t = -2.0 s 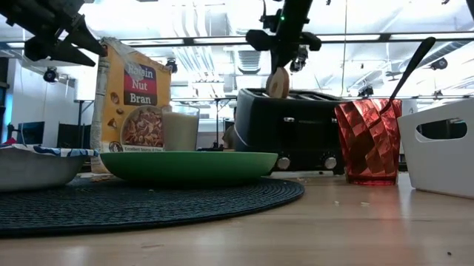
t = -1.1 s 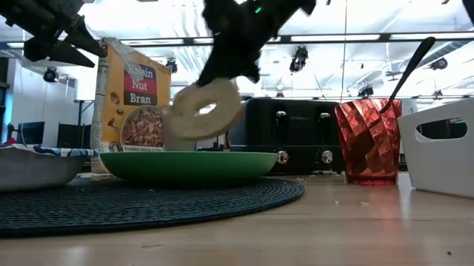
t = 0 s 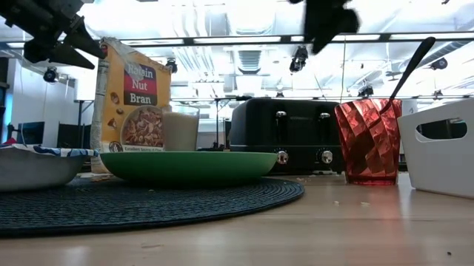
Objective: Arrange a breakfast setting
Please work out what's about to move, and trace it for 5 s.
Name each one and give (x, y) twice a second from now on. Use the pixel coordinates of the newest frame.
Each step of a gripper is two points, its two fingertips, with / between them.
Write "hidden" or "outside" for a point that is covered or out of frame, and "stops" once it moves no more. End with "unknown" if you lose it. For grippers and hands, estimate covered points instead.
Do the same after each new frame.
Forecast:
dark red apple: hidden hidden hidden hidden hidden hidden hidden hidden (269, 30) (259, 74) (250, 118)
robot's right gripper: (306, 45)/(313, 54) outside outside outside outside outside outside outside (266, 30)/(275, 43) (245, 111)/(250, 113) (245, 150)/(249, 144)

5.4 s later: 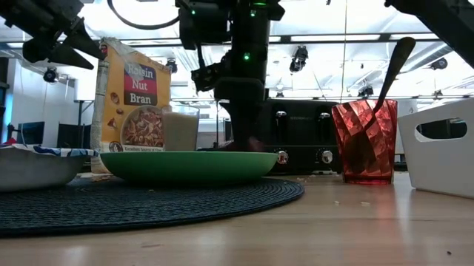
red faceted cup: (366, 141) (366, 141) (366, 141) (366, 141) (366, 141) (366, 141) (358, 139) (356, 136) (364, 136) stops
metal spoon: (376, 109) (376, 109) (376, 109) (376, 109) (376, 109) (379, 109) (374, 107) (372, 94) (373, 65) (360, 34) (309, 29)
robot's right gripper: (240, 150)/(245, 144) (239, 122)/(246, 119) (303, 30)/(302, 46) outside/(396, 23) (419, 56)/(407, 64) (402, 62)/(395, 65) (393, 61)/(392, 61) (393, 40)/(393, 40) outside outside outside

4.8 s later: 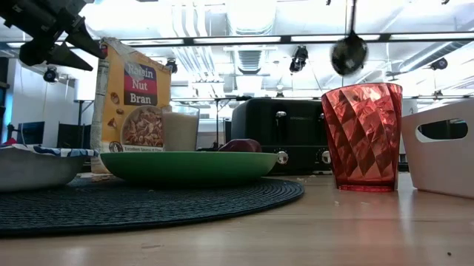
metal spoon: (353, 15) (245, 49) (137, 84) (76, 110) (81, 121) (84, 126) (111, 140) (160, 171) (167, 202) stops
robot's left gripper: (89, 68)/(101, 59) (89, 68)/(101, 59) (90, 72)/(101, 64) (90, 71)/(101, 64) (90, 71)/(101, 64) (90, 71)/(101, 64) (90, 71)/(101, 64) (90, 71)/(101, 64) (90, 71)/(101, 64) (90, 71)/(101, 64) (91, 81)/(103, 73)
robot's right gripper: outside outside outside (106, 10)/(106, 10) (113, 30)/(113, 30) (110, 33)/(118, 38) (129, 50)/(138, 55) (155, 82)/(164, 87) (164, 121)/(173, 127) (170, 138)/(178, 143) (180, 154)/(184, 154)

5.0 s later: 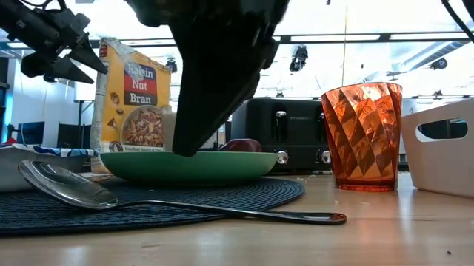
metal spoon: (167, 202) (167, 202) (167, 202) (167, 202) (167, 202) (167, 202) (165, 202) (158, 200) (146, 199) (127, 196) (108, 194)
robot's left gripper: (91, 81)/(103, 73) (90, 80)/(103, 72) (91, 93)/(103, 85) (91, 103)/(103, 94) (93, 94)/(105, 85) (94, 84)/(106, 75) stops
robot's right gripper: (180, 154)/(184, 154) (135, 136)/(147, 141) (15, 104)/(40, 113) (117, 120)/(128, 123) (166, 193)/(173, 188) (144, 163)/(161, 161) (138, 187)/(155, 180) (152, 213)/(155, 210) (148, 185)/(148, 185) (114, 166)/(114, 166) (133, 141)/(140, 135)

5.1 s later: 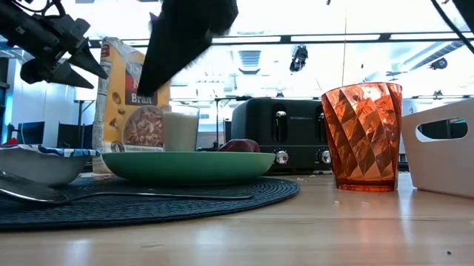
robot's left gripper: (92, 85)/(104, 77) (90, 80)/(100, 68) (101, 17)/(92, 5) (90, 23)/(90, 23) (98, 44)/(98, 44) (99, 49)/(99, 49) (103, 53)/(103, 53) (119, 74)/(119, 74) stops
robot's right gripper: (144, 104)/(150, 100) (211, 26)/(211, 28) (286, 15)/(283, 17) (327, 40)/(325, 42) (352, 47)/(351, 48) (367, 55)/(365, 57) (363, 92)/(362, 93) (361, 99)/(360, 100) stops

